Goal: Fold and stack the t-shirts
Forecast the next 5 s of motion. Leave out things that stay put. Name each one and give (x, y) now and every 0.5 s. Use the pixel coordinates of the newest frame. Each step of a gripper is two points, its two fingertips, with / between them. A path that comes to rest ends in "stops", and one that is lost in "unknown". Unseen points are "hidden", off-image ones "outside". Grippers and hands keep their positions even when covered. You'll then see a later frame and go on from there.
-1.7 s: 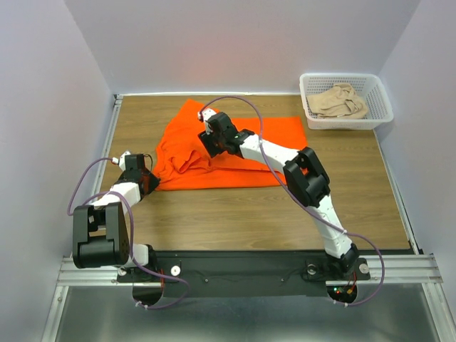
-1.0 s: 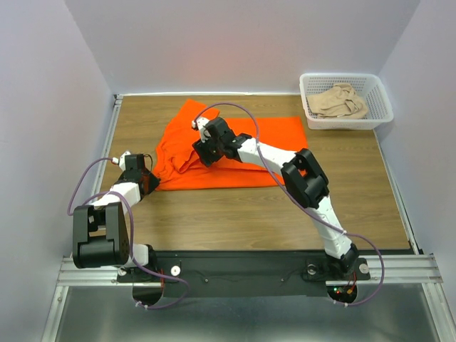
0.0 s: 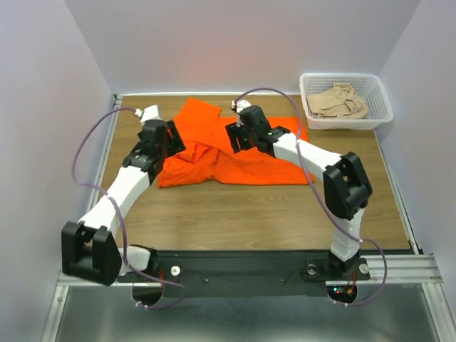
orange t-shirt: (229, 148) (229, 148) (229, 148) (229, 148) (229, 148) (229, 148) (230, 148) (233, 149) (235, 150) (234, 153) (232, 161)
robot's left gripper: (163, 147)/(180, 141) (183, 151)/(200, 151) (181, 151)/(193, 153) (171, 137)/(180, 138) (165, 129)/(181, 130) (164, 168)/(171, 166) (160, 180)/(163, 179) (158, 181)/(160, 180) (154, 161)/(166, 156) (168, 172)/(175, 170) (157, 189)/(163, 186)
robot's right gripper: (234, 144)/(248, 138) (269, 167)/(285, 162) (281, 167)/(299, 163) (285, 167)/(303, 163) (295, 169)/(309, 169) (301, 172)/(304, 173) (307, 177)/(308, 178) (317, 179)/(319, 181) (315, 165)/(320, 168) (300, 173)/(306, 176) (297, 185)/(306, 189)

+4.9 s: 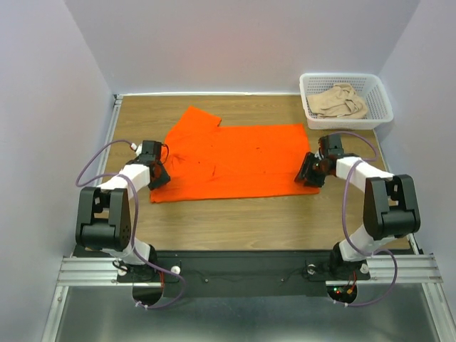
orange t-shirt: (232, 160) (233, 166) (233, 172) stops
robot's left gripper: (158, 186)/(164, 182) (152, 198)/(160, 193) (158, 154)/(166, 150) (161, 171)/(166, 169) (150, 187)/(156, 182) (148, 137)/(164, 132) (173, 137)/(185, 136) (176, 139)/(182, 139) (179, 138)/(179, 138) stops
robot's right gripper: (297, 182)/(306, 185) (298, 199)/(310, 205) (299, 173)/(307, 176) (295, 176)/(303, 179) (292, 183)/(300, 186) (300, 148)/(310, 150) (303, 143)/(313, 145) (306, 144)/(316, 145) (306, 141)/(315, 141) (308, 143)/(317, 143) (309, 145)/(313, 145)

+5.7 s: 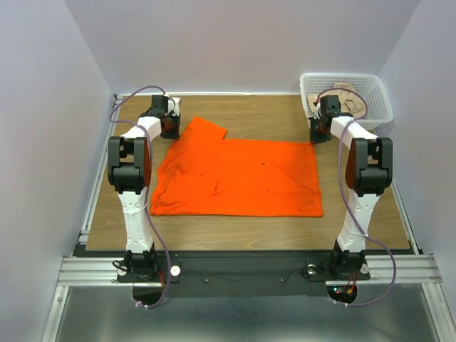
orange t-shirt: (234, 175) (234, 174) (234, 174) (234, 174) (235, 176) (236, 179) (236, 184) stops
robot's left gripper: (180, 138)/(180, 138) (179, 137)/(179, 137) (178, 134)/(178, 134) (176, 130)/(176, 130) (172, 135)/(172, 135) (169, 138)/(169, 138) (166, 151)/(166, 151) (168, 168)/(168, 168) (168, 171)/(168, 171) (156, 160)/(174, 155) (170, 150)/(187, 146)
robot's right gripper: (311, 143)/(311, 143) (315, 137)/(315, 137) (317, 140)/(317, 140) (319, 140)/(319, 140) (320, 147)/(320, 147) (321, 151)/(321, 151) (322, 159)/(322, 159) (323, 169)/(323, 169) (320, 178)/(322, 179) (312, 155)/(319, 158) (258, 148)/(264, 149)

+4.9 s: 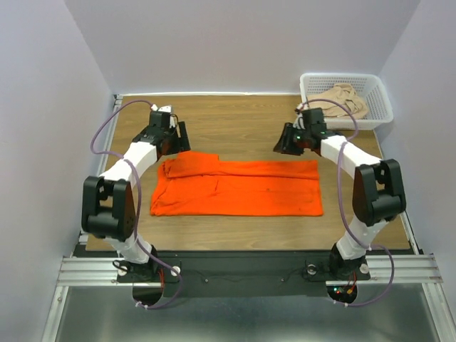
robot's left gripper: (169, 150)/(187, 147) (173, 148)/(186, 145) (175, 152)/(186, 150) (181, 150)/(181, 150) (179, 146)/(179, 146) (177, 166)/(177, 166) (181, 188)/(181, 188) (180, 202)/(183, 201) (163, 186)/(179, 177) (163, 168)/(172, 163) (167, 165)/(168, 165)
robot's right gripper: (273, 149)/(279, 151) (229, 151)/(235, 152) (211, 155)/(216, 156) (212, 158)/(212, 158) (213, 159)/(213, 159) (214, 171)/(214, 171) (215, 185)/(215, 185) (217, 192)/(222, 190) (242, 173)/(250, 171) (296, 158)/(306, 161) (311, 159)/(321, 164)

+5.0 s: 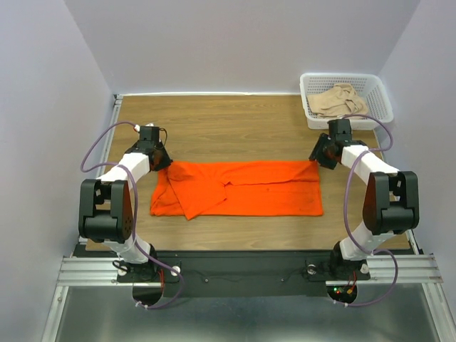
orange t-shirt: (236, 188) (234, 187) (233, 186) (233, 186) (233, 186) (232, 182) (232, 182) (232, 182) (227, 171) (222, 172) (221, 172)
robot's left gripper: (167, 165)/(168, 164) (164, 157)/(164, 157) (162, 155)/(162, 155) (149, 152)/(161, 146) (171, 162)/(172, 161) (166, 158)/(170, 156) (164, 152)/(175, 146) (171, 169)/(182, 164) (183, 124)/(194, 120) (174, 128)/(190, 123) (174, 143)/(189, 139)
robot's right gripper: (312, 159)/(322, 164) (315, 163)/(324, 167) (316, 163)/(324, 168) (309, 155)/(316, 158) (304, 163)/(308, 165) (314, 158)/(320, 161) (296, 162)/(300, 164) (296, 171)/(301, 173) (276, 191)/(284, 193) (259, 196)/(269, 194) (252, 203)/(261, 199)

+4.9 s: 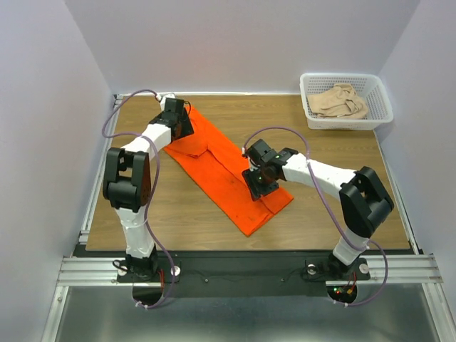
orange t-shirt: (222, 172) (217, 169) (206, 162) stops
robot's left gripper: (173, 137)/(187, 132) (176, 140)/(190, 136) (176, 128)/(191, 125) (178, 143)/(197, 135) (195, 222)/(211, 214) (197, 227)/(207, 222) (203, 226)/(211, 223) (204, 227)/(209, 225) (212, 229)/(212, 229) (220, 243)/(220, 243) (206, 195)/(206, 195)
robot's right gripper: (253, 200)/(262, 196) (244, 213)/(252, 208) (217, 213)/(226, 207) (259, 182)/(271, 179) (266, 193)/(275, 193) (262, 201)/(270, 201) (258, 206)/(265, 206) (256, 208)/(261, 208) (262, 210)/(262, 210) (281, 216)/(281, 216) (258, 169)/(258, 169)

